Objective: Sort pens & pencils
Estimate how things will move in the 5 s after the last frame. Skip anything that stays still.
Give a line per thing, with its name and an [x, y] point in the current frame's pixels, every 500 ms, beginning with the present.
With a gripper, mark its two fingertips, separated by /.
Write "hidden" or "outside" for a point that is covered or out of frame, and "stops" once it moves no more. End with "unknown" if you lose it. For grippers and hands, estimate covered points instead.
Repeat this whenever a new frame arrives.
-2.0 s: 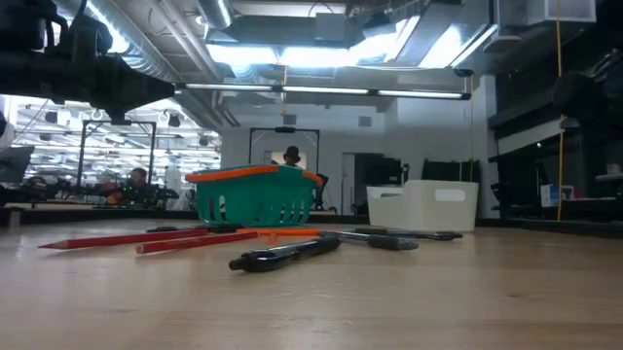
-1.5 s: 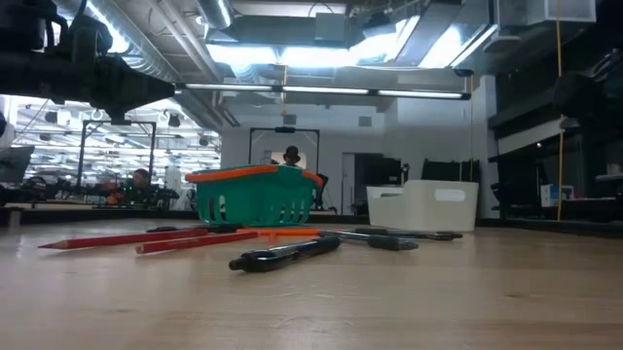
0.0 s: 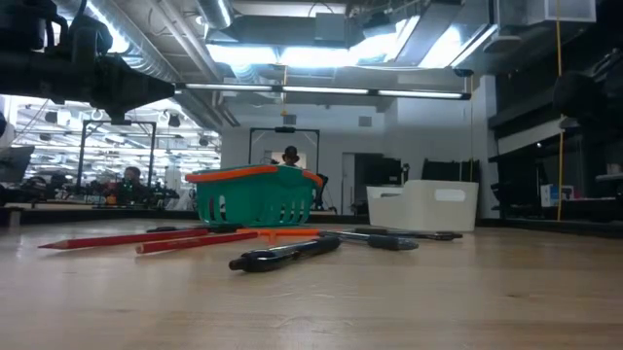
robot's left gripper: [174, 93]/[174, 91] [174, 93]/[174, 91] [174, 93]/[174, 91] [174, 93]/[174, 91] [174, 93]/[174, 91] [172, 86]/[171, 84] [168, 85]/[166, 82] [155, 100]/[150, 97] [166, 103]/[162, 101] [176, 103]/[173, 101] [189, 68]/[186, 65]
robot's right gripper: [562, 126]/[567, 128] [551, 127]/[555, 129] [524, 122]/[527, 124] [485, 93]/[486, 95] [481, 97]/[479, 99] [511, 77]/[505, 81] [510, 78]/[504, 81] [502, 82]/[496, 86] [491, 95]/[487, 98] [483, 98]/[480, 101] [480, 51]/[476, 54]

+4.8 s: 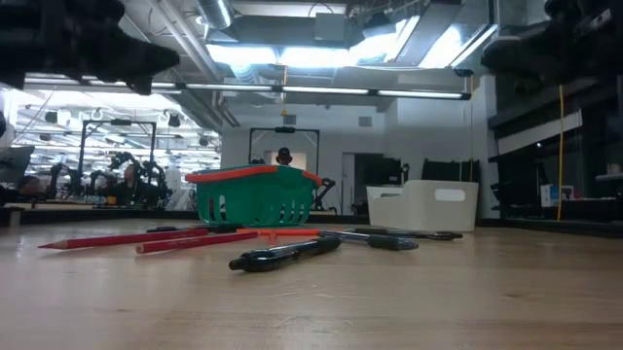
robot's left gripper: [180, 60]/[177, 57] [201, 100]/[199, 98] [214, 123]/[212, 122] [213, 140]/[210, 138] stops
robot's right gripper: [485, 56]/[481, 60] [453, 73]/[451, 76] [419, 126]/[417, 129] [402, 168]/[402, 169] [398, 166]/[396, 170] [400, 192]/[396, 195] [398, 222]/[394, 222] [396, 232]/[393, 230] [402, 249]/[399, 246] [401, 250]/[400, 249] [402, 244]/[402, 244]

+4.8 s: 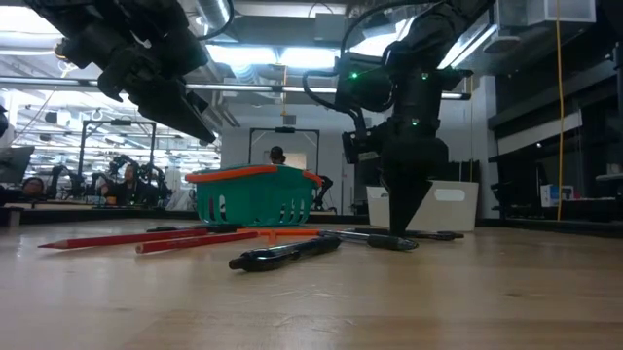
black pen: [412, 233] [416, 215] [407, 161] [405, 143] [402, 137] [416, 131] [425, 130] [423, 135] [420, 140] [421, 145] [416, 175]
robot's right gripper: [403, 250]/[403, 250] [401, 216]/[401, 217] [394, 161]/[394, 162] [397, 142]/[398, 143] [397, 136]/[398, 137] [408, 129]/[410, 129] [419, 127]/[421, 127] [417, 133]/[419, 133] [414, 141]/[416, 141] [414, 145]/[416, 145] [406, 175]/[407, 175]

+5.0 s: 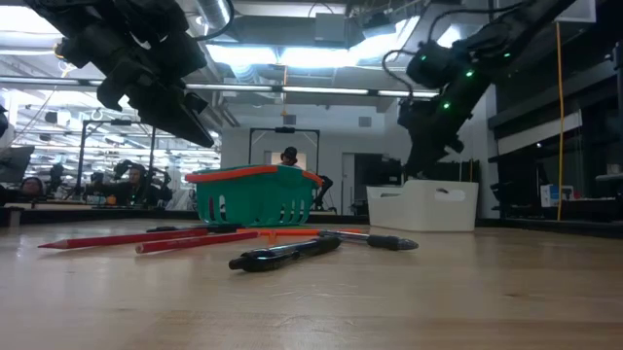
robot's left gripper: [212, 145]/[209, 145] [211, 146]/[209, 145] [211, 146]/[208, 145] [211, 146]/[208, 145] [211, 146]/[209, 146] [212, 148]/[210, 148] [214, 146]/[212, 146] [219, 141]/[216, 141] [231, 124]/[229, 124] [209, 108]/[206, 107] [203, 102]/[201, 101]
robot's right gripper: [406, 175]/[407, 175] [406, 194]/[407, 194] [409, 204]/[410, 204] [405, 204]/[411, 204] [395, 188]/[401, 188] [399, 185]/[405, 186] [381, 169]/[384, 170] [376, 153]/[378, 155] [377, 145]/[377, 147] [384, 107]/[383, 111] [392, 112]/[392, 118]

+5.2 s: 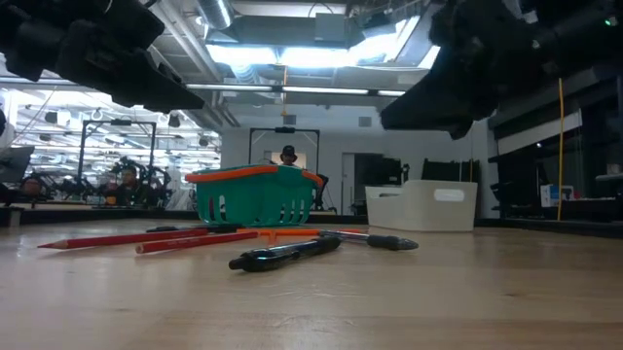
clear pen with black grip: [369, 239] [369, 239] [369, 239] [369, 239] [369, 239] [369, 239] [369, 239] [369, 239] [369, 239] [367, 238] [367, 204]
robot's left gripper: [203, 104]/[200, 102] [199, 113]/[196, 112] [194, 122]/[191, 121] [193, 124]/[190, 123] [193, 124]/[190, 123] [192, 127]/[188, 126] [190, 129]/[187, 129] stops
robot's right gripper: [379, 121]/[380, 126] [365, 151]/[369, 157] [353, 159]/[359, 166] [357, 156]/[371, 169] [363, 186]/[374, 196] [355, 209]/[366, 212] [352, 221]/[363, 221] [346, 227]/[357, 227] [360, 261]/[369, 257] [371, 261]/[372, 260] [372, 227]/[373, 226]

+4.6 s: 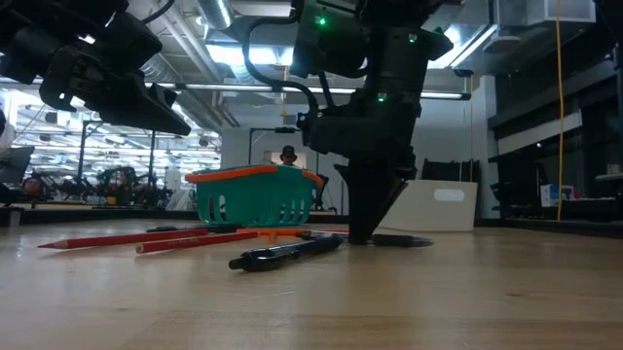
clear pen with black grip: [366, 238] [368, 191] [370, 145] [380, 121] [399, 129] [408, 132] [416, 128] [421, 135] [426, 142] [420, 152] [411, 170]
robot's left gripper: [189, 132]/[185, 131] [189, 132]/[185, 131] [189, 132]/[185, 131] [189, 132]/[185, 131] [192, 126]/[189, 125] [198, 121]/[195, 120] stops
robot's right gripper: [370, 259]/[372, 258] [366, 212]/[367, 212] [353, 134]/[354, 134] [384, 124]/[385, 125] [397, 135]/[398, 135] [400, 131]/[401, 132] [409, 127]/[410, 127] [427, 126]/[429, 126] [420, 141]/[422, 140] [413, 148]/[415, 148] [403, 167]/[404, 167]

